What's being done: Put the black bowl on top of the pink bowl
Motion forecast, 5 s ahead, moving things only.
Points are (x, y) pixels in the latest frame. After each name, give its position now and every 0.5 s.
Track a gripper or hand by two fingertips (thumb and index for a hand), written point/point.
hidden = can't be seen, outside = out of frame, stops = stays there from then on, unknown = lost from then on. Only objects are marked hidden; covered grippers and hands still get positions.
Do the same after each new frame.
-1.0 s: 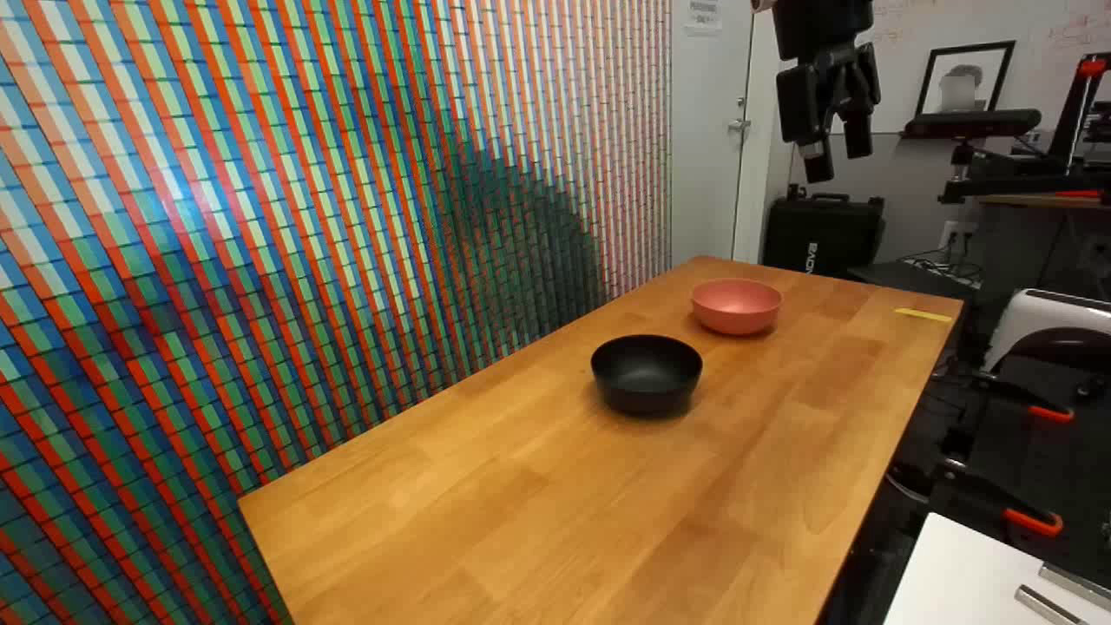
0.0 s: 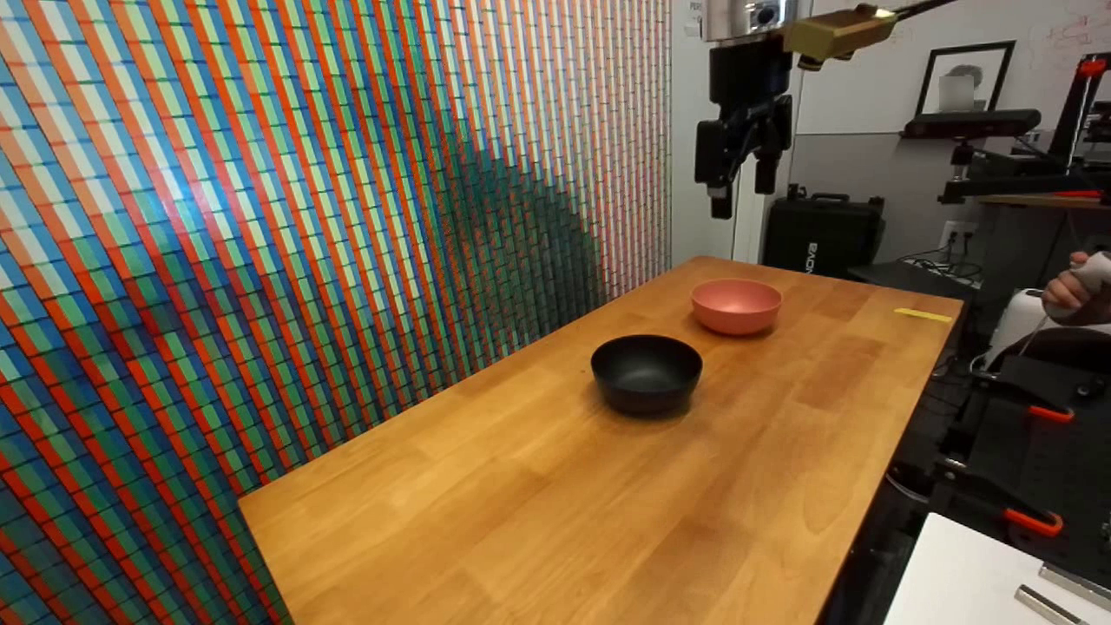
black bowl: (646, 375) (646, 375) (646, 375) (647, 373) (651, 366) (650, 357) (660, 316) (684, 246) (714, 200) (734, 216) (744, 231)
human hand: (1073, 257)/(1062, 279) (1041, 309)/(1029, 328) (1047, 339)/(1028, 349) (1047, 352)/(1029, 365) (1054, 347)/(1035, 355) (1062, 311)/(1052, 326) (1063, 266)/(1058, 289) (1058, 228)/(1050, 251) (1039, 249)/(1029, 271) (1010, 276)/(999, 301) (993, 292)/(983, 319)
gripper: (762, 193)/(723, 217) (708, 274)/(669, 305) (678, 334)/(645, 373) (661, 374)/(635, 417) (645, 391)/(632, 411) (631, 388)/(627, 394) (627, 365)/(623, 370) (647, 274)/(641, 279) (676, 209)/(670, 213) (699, 232)/(694, 235) (709, 251)/(703, 255)

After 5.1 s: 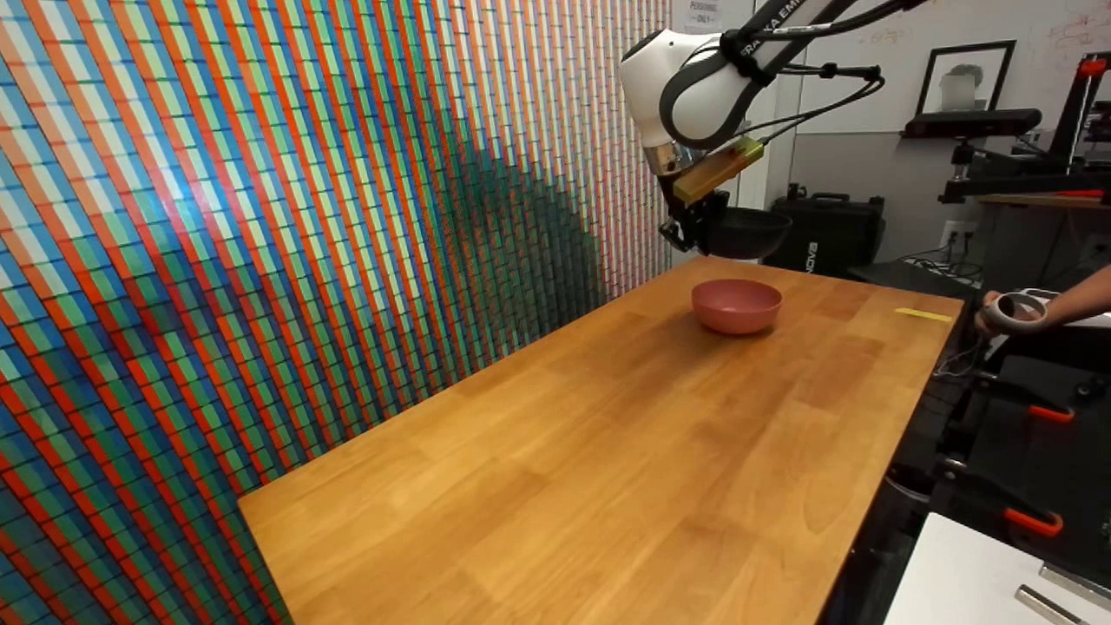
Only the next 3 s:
black bowl: (745, 233) (750, 246) (747, 271) (737, 288) (720, 297) (712, 302) (712, 302)
pink bowl: (736, 306) (736, 306) (736, 306) (731, 307) (720, 310) stops
human hand: (991, 293)/(981, 321) (985, 323)/(978, 349) (974, 336)/(970, 358) (970, 333)/(965, 356) (997, 289)/(991, 314) (1024, 254)/(1017, 279) outside
gripper: (710, 252)/(705, 256) (720, 267)/(715, 271) (725, 298)/(721, 302) (719, 303)/(709, 313) (714, 283)/(686, 309) (700, 238)/(664, 265) (697, 168)/(653, 189)

